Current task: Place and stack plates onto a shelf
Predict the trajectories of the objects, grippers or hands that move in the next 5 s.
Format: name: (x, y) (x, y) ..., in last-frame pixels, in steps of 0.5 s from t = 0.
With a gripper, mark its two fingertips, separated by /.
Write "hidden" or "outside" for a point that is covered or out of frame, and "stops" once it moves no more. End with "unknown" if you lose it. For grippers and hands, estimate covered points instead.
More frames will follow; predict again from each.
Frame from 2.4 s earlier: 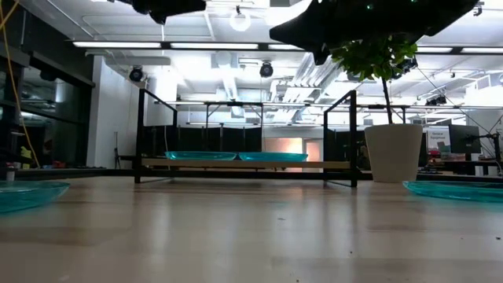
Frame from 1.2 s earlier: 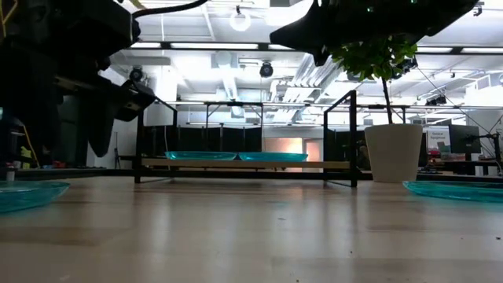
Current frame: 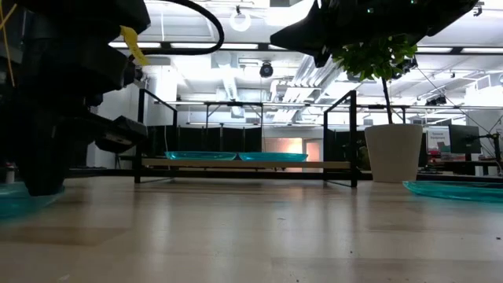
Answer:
teal plastic plate: (13, 199) (116, 127) (232, 107) (226, 92) (219, 76) (222, 82) (225, 89) (226, 98) (219, 118) (219, 129) (221, 128)
robot's left gripper: (48, 198)/(45, 198) (159, 87)/(159, 87) (203, 89)/(203, 89) (199, 86)/(199, 86) (191, 59)/(191, 59) (187, 83)/(187, 83) (203, 85)/(203, 85) (205, 62)/(205, 62) (198, 98)/(198, 98) (203, 102)/(203, 102) (204, 102)/(204, 102)

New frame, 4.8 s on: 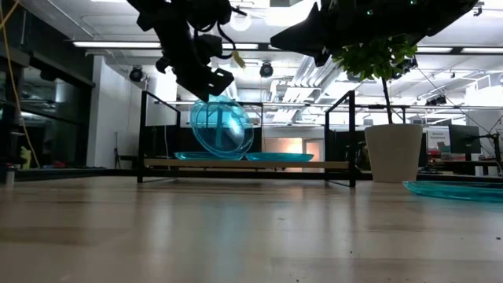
teal plastic plate: (222, 127) (221, 129) (219, 131) (216, 132) (211, 156) stops
robot's left gripper: (205, 99)/(205, 99) (203, 103)/(203, 103) (202, 103)/(204, 104) (200, 102)/(206, 106) (197, 102)/(204, 107) (228, 86)/(234, 88) (219, 26)/(217, 19) (218, 30)/(217, 24) stops
robot's right gripper: (272, 43)/(272, 43) (272, 43)/(272, 43) (272, 43)/(272, 43) (272, 43)/(272, 43) (272, 43)/(272, 43) (272, 46)/(272, 46) (271, 39)/(271, 39) (270, 36)/(270, 36) (333, 78)/(333, 78) outside outside

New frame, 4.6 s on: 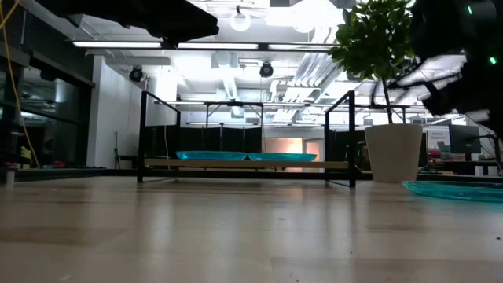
teal plastic plate: (467, 191) (467, 191) (467, 191) (467, 191) (467, 191) (440, 193) (389, 196) stops
robot's right gripper: outside outside (479, 173)/(479, 173) (473, 179)/(473, 179) (500, 185)/(500, 185) (477, 194)/(477, 194) (383, 171)/(383, 171) (373, 164)/(373, 164) (384, 166)/(385, 166) (379, 144)/(386, 154) (379, 162)/(389, 178)

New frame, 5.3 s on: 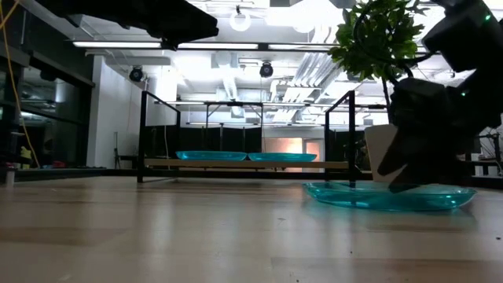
teal plastic plate: (389, 196) (387, 195) (380, 194) (351, 171) (307, 125) (271, 86) (286, 104) (282, 124) (280, 132) stops
robot's left gripper: (218, 32)/(217, 25) (218, 32)/(217, 25) (218, 32)/(217, 25) (218, 32)/(217, 25) (218, 32)/(217, 25) outside outside stops
robot's right gripper: (379, 174)/(389, 189) (372, 185)/(381, 198) (378, 192)/(378, 193) (369, 169)/(369, 169) (309, 101)/(309, 101) (280, 63)/(280, 63) (299, 85)/(299, 85) (289, 98)/(289, 98) (289, 108)/(289, 108) stops

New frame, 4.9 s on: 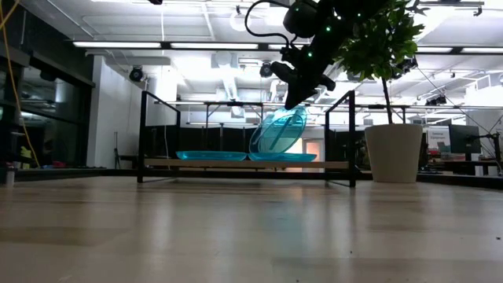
teal plastic plate: (278, 133) (277, 134) (278, 134) (281, 156) stops
robot's left gripper: outside outside outside outside outside outside (208, 14)/(206, 6) (207, 5)/outside stops
robot's right gripper: (288, 108)/(288, 108) (287, 109)/(287, 109) (287, 109)/(288, 109) (282, 107)/(290, 109) (280, 84)/(286, 87) (297, 34)/(298, 46) (295, 13)/(294, 25) (381, 86)/(373, 104) outside outside outside

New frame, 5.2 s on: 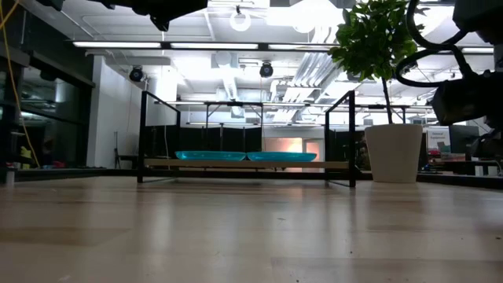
teal plastic plate: hidden (491, 195) (486, 202) (481, 210) (475, 217) (465, 203) (431, 180) (309, 116) (217, 91) (207, 108) (215, 133)
robot's left gripper: (207, 3)/outside (207, 3)/outside (207, 3)/outside (207, 4)/outside (207, 4)/outside (207, 4)/outside (206, 2)/outside outside outside outside outside
robot's right gripper: outside (469, 174)/(469, 174) (368, 135)/(368, 135) (405, 151)/(405, 153) (405, 184)/(401, 203) (438, 200)/(419, 216) (418, 225)/(417, 225) (304, 122)/(304, 122) (229, 61)/(229, 61) (249, 89)/(249, 89) (239, 116)/(239, 116)

